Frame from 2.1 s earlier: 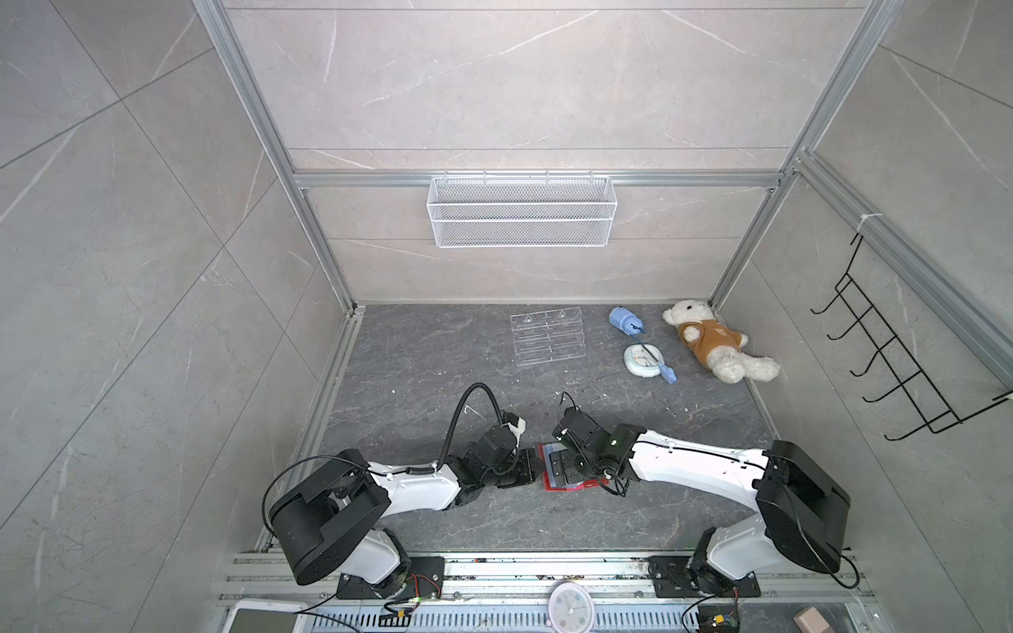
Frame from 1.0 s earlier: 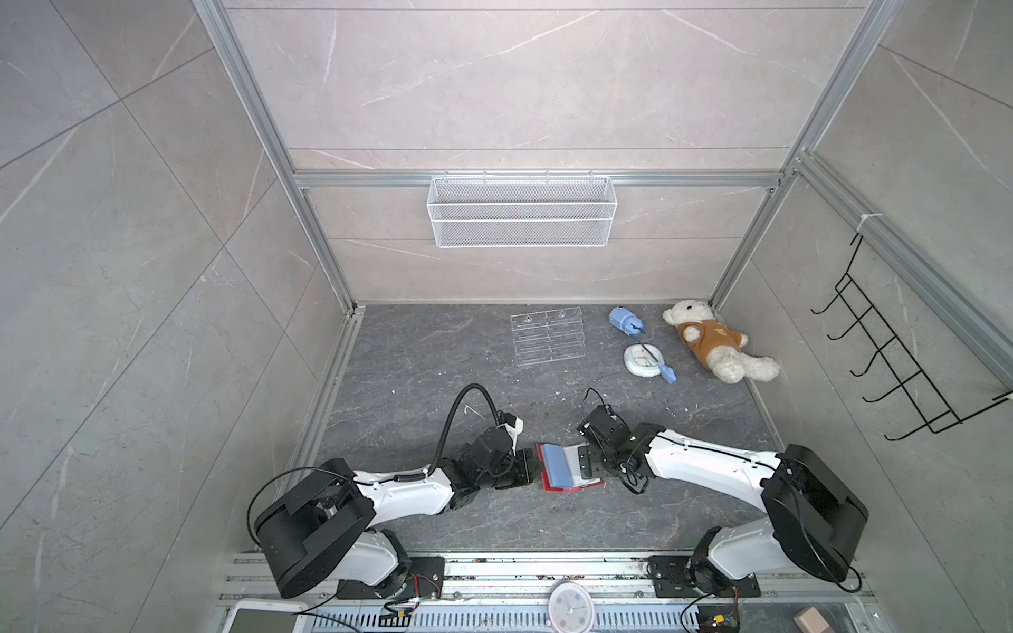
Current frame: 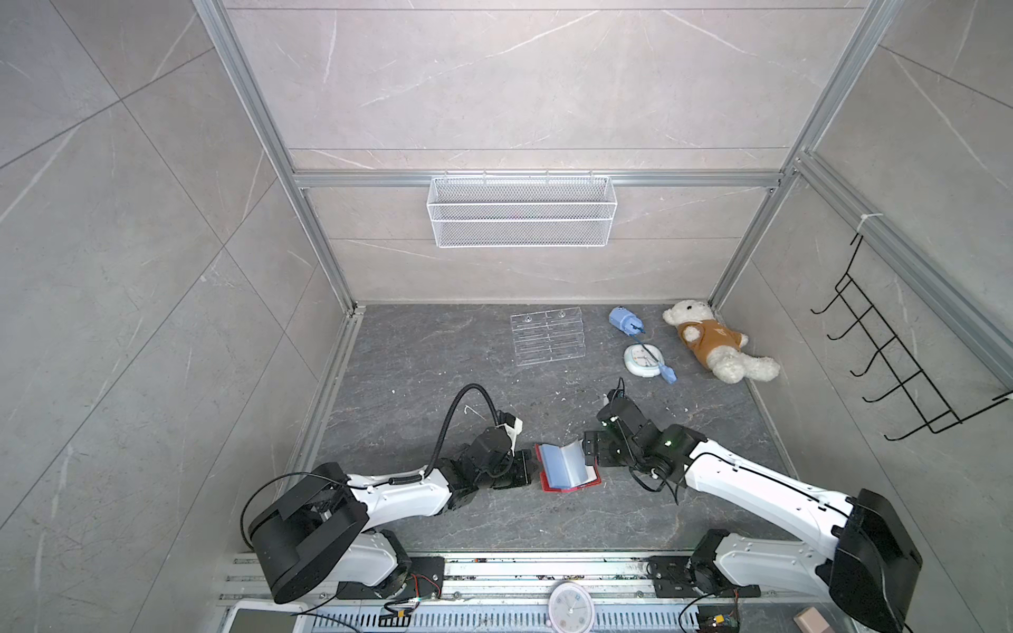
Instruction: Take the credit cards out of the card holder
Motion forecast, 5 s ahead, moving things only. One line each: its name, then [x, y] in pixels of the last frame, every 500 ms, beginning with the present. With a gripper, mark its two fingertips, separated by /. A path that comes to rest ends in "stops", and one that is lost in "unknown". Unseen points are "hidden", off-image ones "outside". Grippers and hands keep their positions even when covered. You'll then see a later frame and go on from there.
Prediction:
robot's right gripper: [584, 445]/[622, 444] [554, 448]/[576, 448] [549, 465]/[572, 464] [550, 464]/[574, 463] [547, 463]/[573, 462] [549, 465]/[575, 464] [562, 465]/[589, 463] [577, 459]/[604, 458] [589, 445]/[621, 445] [551, 473]/[582, 465] [545, 472]/[575, 465]

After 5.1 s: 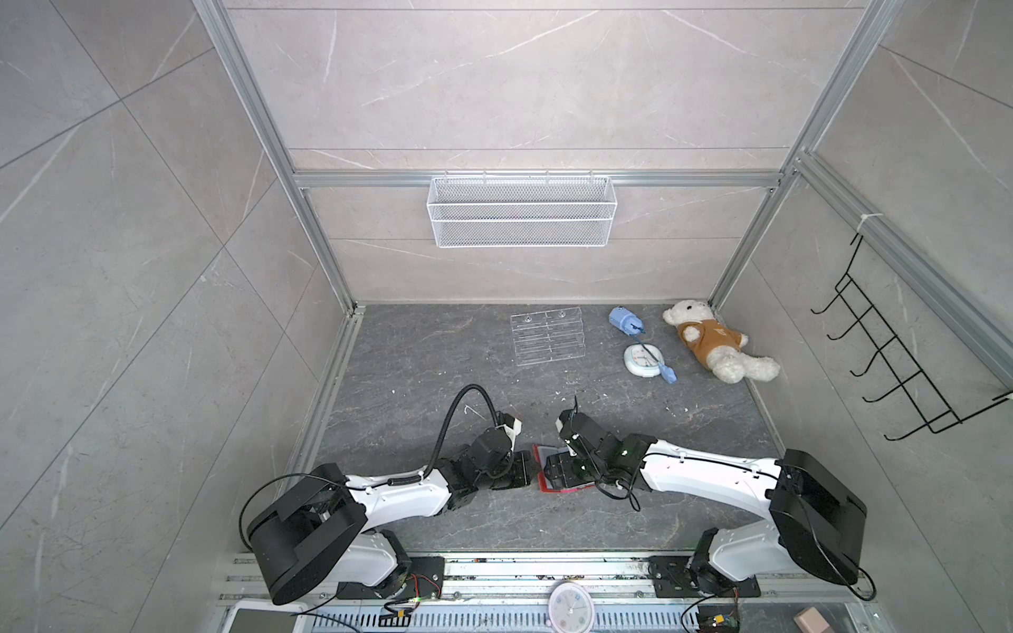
robot's left gripper: [538, 468]/[539, 468] [538, 468]/[539, 468] [538, 468]/[539, 468] [534, 470]/[535, 470] [529, 467]/[530, 467] [504, 453]/[529, 452] [536, 456]/[550, 454] [546, 460]/[557, 456] [545, 465]/[555, 461] stops
robot's right gripper: [545, 473]/[575, 465] [547, 472]/[577, 466] [551, 470]/[581, 463] [565, 458]/[595, 455] [575, 455]/[605, 453] [576, 455]/[600, 456] [576, 453]/[578, 454] [575, 460]/[577, 461] stops

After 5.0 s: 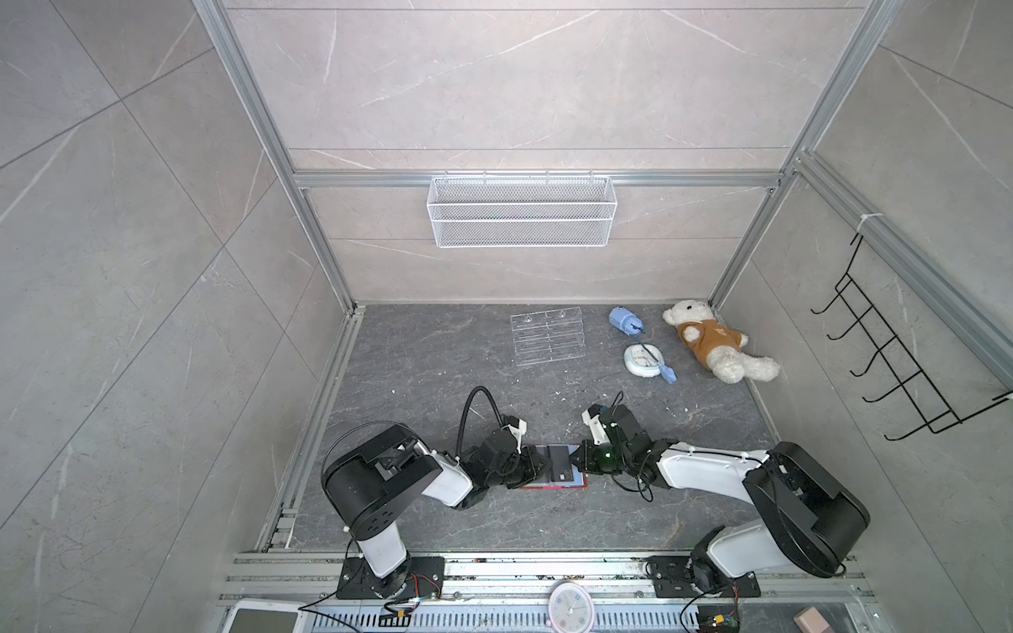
black credit card: [559, 464] [556, 464] [554, 464] [554, 464] [548, 464] [539, 456] [532, 452] [532, 451] [536, 449] [536, 446] [531, 442]
robot's left gripper: [550, 465]/[552, 464] [548, 466]/[549, 465] [544, 465]/[552, 461] [548, 464]/[552, 462] [549, 463]/[549, 463] [535, 457]/[536, 457] [529, 451]/[529, 451] [522, 456]/[523, 457] [534, 447]/[534, 448] [533, 440]/[533, 441] [525, 439]/[526, 440]
robot's right gripper: [570, 460]/[571, 460] [569, 460]/[571, 460] [569, 460]/[570, 460] [569, 460]/[570, 460] [569, 460]/[570, 460] [570, 461]/[574, 461] [564, 435]/[589, 433] [568, 415]/[599, 407] [571, 421]/[595, 399] [571, 365]/[606, 351] [582, 320]/[603, 321]

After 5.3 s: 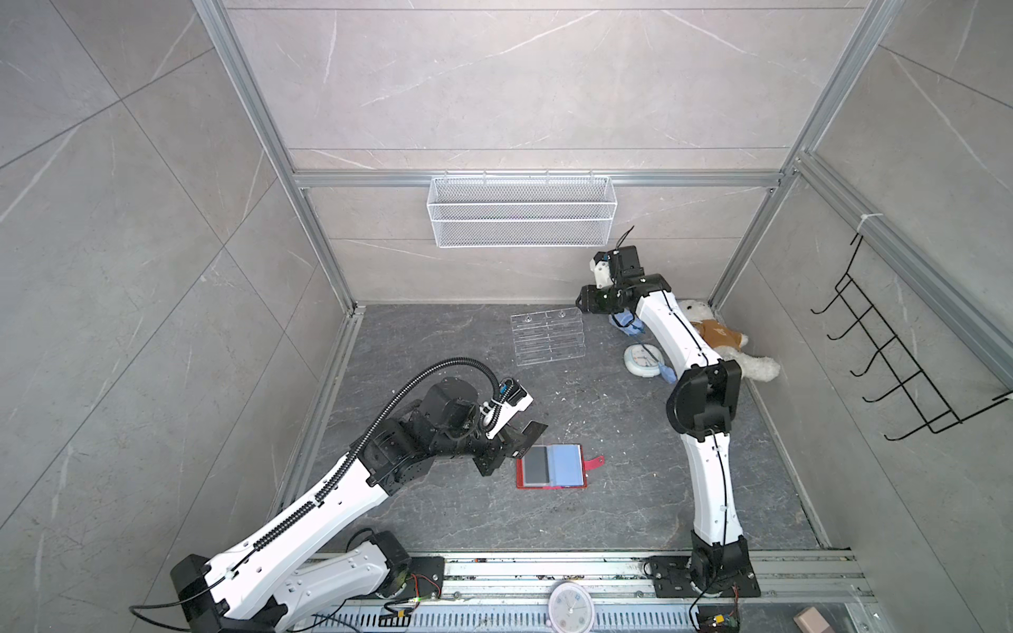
clear acrylic organizer: [548, 335] [548, 335] [548, 335] [548, 335] [549, 335] [552, 337] [549, 344] [551, 348] [549, 360] stops
robot's right gripper: [577, 303]/[593, 303] [575, 308]/[589, 308] [575, 309]/[587, 310] [574, 313]/[585, 313] [575, 313]/[583, 313] [579, 312]/[584, 312] [579, 323]/[584, 323] [583, 326]/[589, 327] [581, 338]/[587, 338] stops

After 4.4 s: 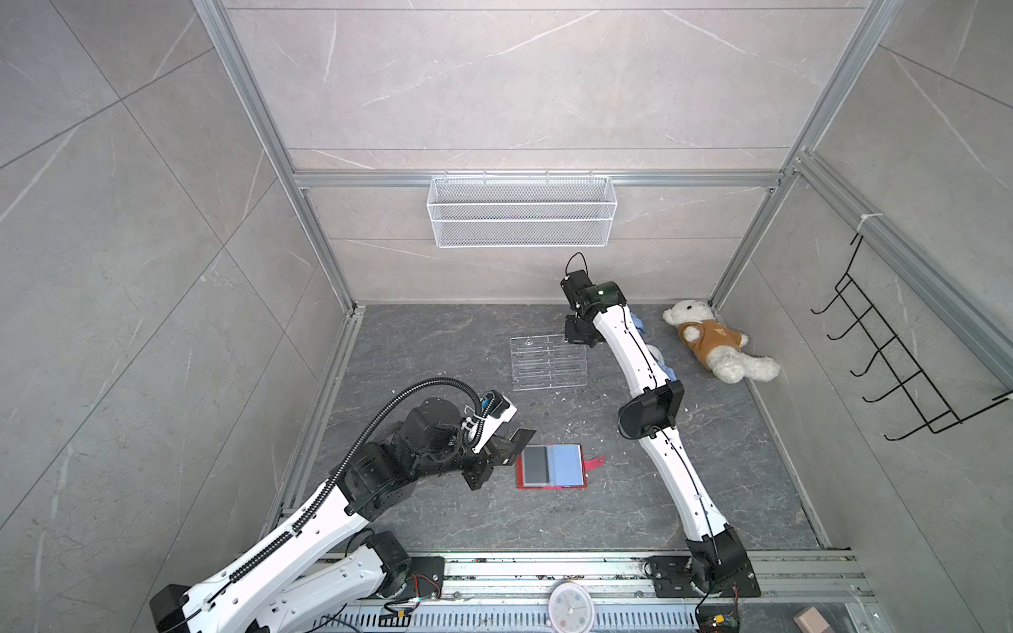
black credit card: [516, 445] [518, 445] [514, 443] [518, 445] [530, 443] [541, 442] [556, 449] [567, 461] stops
robot's left gripper: [512, 446]/[513, 447] [513, 447]/[513, 448] [511, 445]/[512, 446] [513, 446]/[514, 447] [531, 439]/[532, 440] [535, 440]/[536, 441] [551, 443]/[551, 444] [564, 462]/[564, 463] stops
robot's right gripper: [580, 340]/[586, 340] [581, 341]/[587, 342] [569, 342]/[592, 345] [579, 305]/[618, 309] [603, 275]/[641, 276] [640, 310]/[685, 309] [617, 406]/[640, 386] [606, 445]/[608, 412] [596, 467]/[593, 436] [586, 464]/[584, 443] [581, 458]/[580, 440]

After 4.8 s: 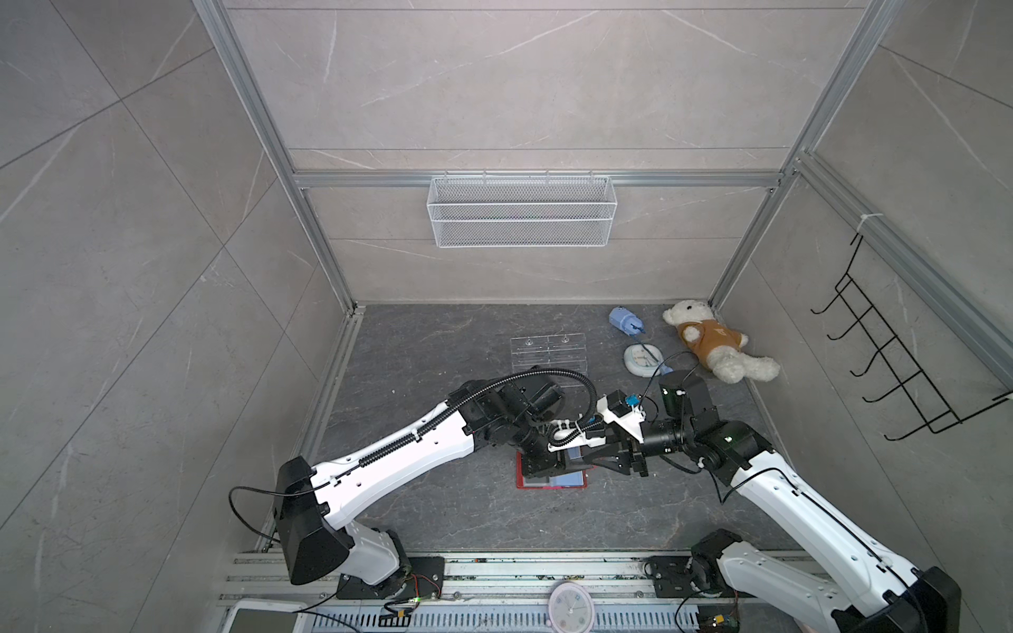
black credit card: [571, 464] [571, 462] [570, 459] [570, 457] [574, 410] [578, 359] [578, 330] [573, 328] [568, 326] stops
robot's left gripper: [567, 464]/[567, 465] [566, 463]/[567, 464] [566, 461]/[566, 463] [561, 444]/[565, 470] [519, 399]/[544, 451] [495, 426]/[524, 470] [517, 414]/[545, 458] [522, 409]/[549, 452] stops
robot's right gripper: [583, 459]/[582, 440] [580, 455]/[579, 443] [579, 454]/[579, 452] [578, 448]/[578, 446] [586, 403]/[586, 401] [595, 350]/[595, 349] [595, 319]/[595, 318] [590, 314]/[590, 313] [583, 318]/[583, 317] stops

